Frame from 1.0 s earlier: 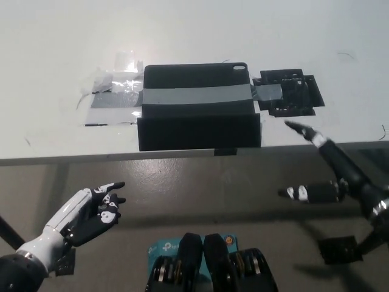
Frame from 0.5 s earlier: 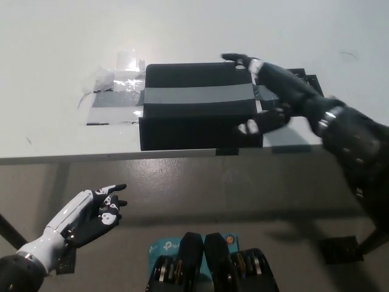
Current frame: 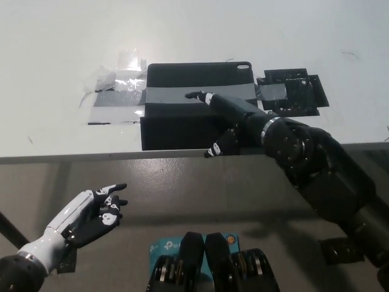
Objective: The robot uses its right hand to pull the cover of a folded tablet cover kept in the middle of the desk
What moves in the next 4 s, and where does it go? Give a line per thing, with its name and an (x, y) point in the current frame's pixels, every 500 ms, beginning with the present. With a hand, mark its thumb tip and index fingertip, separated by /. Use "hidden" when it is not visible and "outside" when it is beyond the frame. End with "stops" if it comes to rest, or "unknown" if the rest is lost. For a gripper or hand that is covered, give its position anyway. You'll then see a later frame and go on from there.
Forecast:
black folding tablet cover flap: (199, 133) (199, 133) (200, 133) (200, 136) (201, 137) (204, 144) (201, 157) (202, 155) (201, 154)
left robot hand: (116, 196)/(127, 185) (117, 196)/(128, 186) (117, 196)/(128, 186) (119, 192)/(129, 180) (119, 190)/(129, 178) (119, 188)/(129, 176) (119, 185)/(130, 172) (119, 186)/(130, 174) (118, 188)/(130, 177)
right robot hand: (205, 156)/(185, 96) (223, 156)/(201, 101) (220, 164)/(196, 114) (217, 172)/(195, 123) (208, 186)/(198, 131) (215, 222)/(208, 162) (227, 245)/(225, 193) (279, 221)/(288, 158) (313, 201)/(342, 146)

